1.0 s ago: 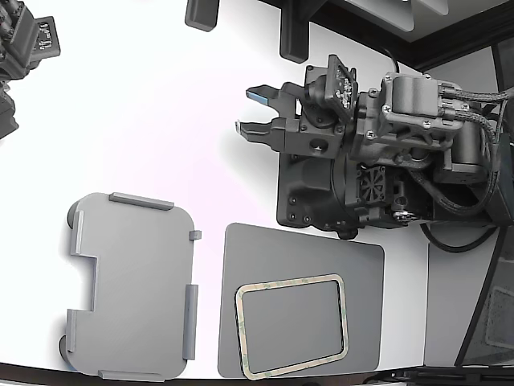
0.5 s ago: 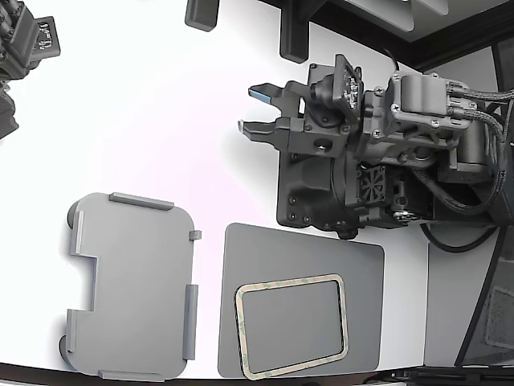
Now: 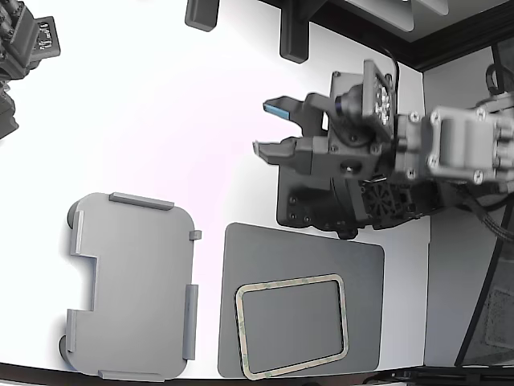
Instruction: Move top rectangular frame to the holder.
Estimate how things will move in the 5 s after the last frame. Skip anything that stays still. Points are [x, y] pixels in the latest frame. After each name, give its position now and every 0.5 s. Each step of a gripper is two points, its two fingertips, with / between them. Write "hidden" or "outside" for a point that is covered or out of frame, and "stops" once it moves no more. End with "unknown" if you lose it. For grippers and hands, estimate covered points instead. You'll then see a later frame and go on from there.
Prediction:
thin rectangular frame: [293, 324] [293, 324] [293, 324] [293, 324] [293, 324] [293, 324] [288, 329] [265, 355] [216, 364] [164, 325] [139, 296]
robot gripper: [264, 106]/[255, 147] [275, 238]/[275, 281] [292, 272]/[294, 310] [276, 276]/[279, 309] [267, 272]/[272, 302] [266, 275]/[271, 298] [267, 283]/[268, 292] [262, 296]/[261, 303] [234, 302]/[234, 308] [200, 278]/[199, 282] [182, 261]/[180, 264]

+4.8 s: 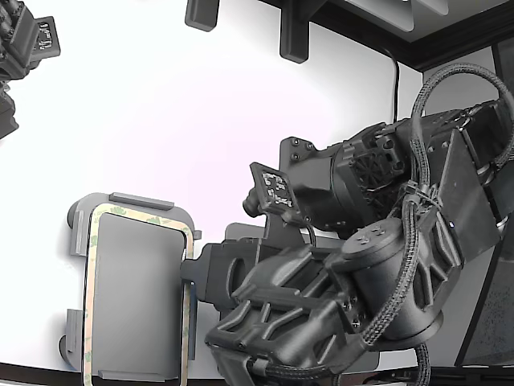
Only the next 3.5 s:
thin rectangular frame: [138, 303] [140, 286] [137, 287] [137, 286] [134, 286] stops
robot gripper: [182, 268]/[181, 271] [181, 250]/[180, 253] [181, 253]/[179, 256] [181, 253]/[179, 256] [181, 238]/[172, 235] [211, 146]/[193, 160] [237, 96]/[222, 127] [243, 100]/[234, 135]

